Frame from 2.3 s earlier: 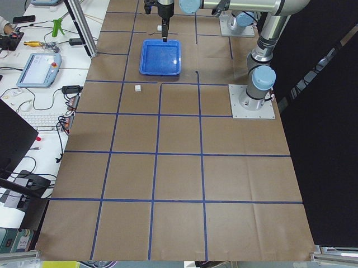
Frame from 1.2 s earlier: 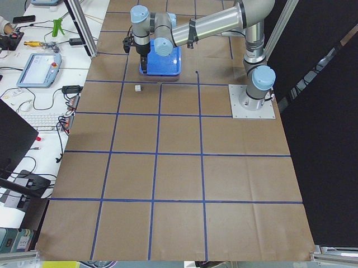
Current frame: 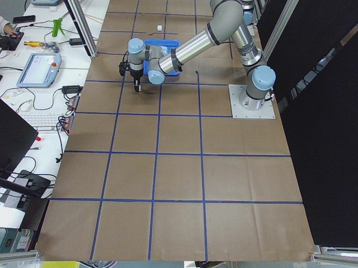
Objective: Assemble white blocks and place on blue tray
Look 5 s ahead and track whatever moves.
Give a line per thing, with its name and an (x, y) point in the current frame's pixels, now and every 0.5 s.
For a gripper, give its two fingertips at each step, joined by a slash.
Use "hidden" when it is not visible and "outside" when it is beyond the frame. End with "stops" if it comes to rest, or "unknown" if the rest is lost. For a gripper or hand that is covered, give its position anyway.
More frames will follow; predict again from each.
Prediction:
small white block: (138, 88) (142, 78) (149, 67) (161, 55) (161, 56) (162, 57) stops
robot's left gripper: (137, 91)/(137, 86) (139, 83)/(139, 79) (152, 63)/(154, 60) (159, 57)/(163, 56) (159, 60)/(163, 60) (161, 57)/(165, 58) (161, 58)/(166, 58) (161, 58)/(166, 59) (159, 57)/(168, 57) (158, 43)/(171, 43) (164, 25)/(179, 25)
robot's right gripper: outside outside (174, 4)/(161, 4) (170, 19)/(159, 18) (167, 28)/(155, 27) (166, 30)/(155, 29) (164, 29)/(156, 28) (164, 29)/(156, 28) (161, 30)/(157, 29) (160, 28)/(156, 27) (159, 25)/(155, 25)

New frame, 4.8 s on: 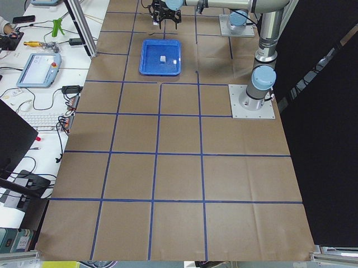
small white block: (156, 22) (157, 32) (159, 41) (160, 47) (161, 51) (162, 53) stops
robot's left gripper: (162, 30)/(176, 30) (166, 26)/(181, 23) (164, 35)/(174, 26) (166, 37)/(170, 26) (162, 36)/(165, 25) (161, 37)/(164, 26) stops
robot's right gripper: (159, 25)/(154, 24) (161, 32)/(156, 31) (162, 42)/(157, 41) (163, 50)/(158, 49) (164, 54)/(159, 54) (165, 56)/(161, 55) stops

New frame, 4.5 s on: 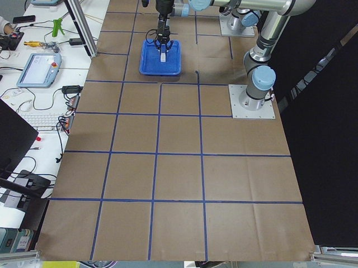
robot's right gripper: (166, 57)/(161, 57) (166, 57)/(161, 57) (165, 57)/(161, 57) (166, 57)/(161, 57) (166, 57)/(161, 57) (166, 57)/(161, 57) (167, 57)/(160, 57) (167, 55)/(156, 54) (164, 42)/(152, 40) (165, 26)/(155, 21) (171, 5)/outside

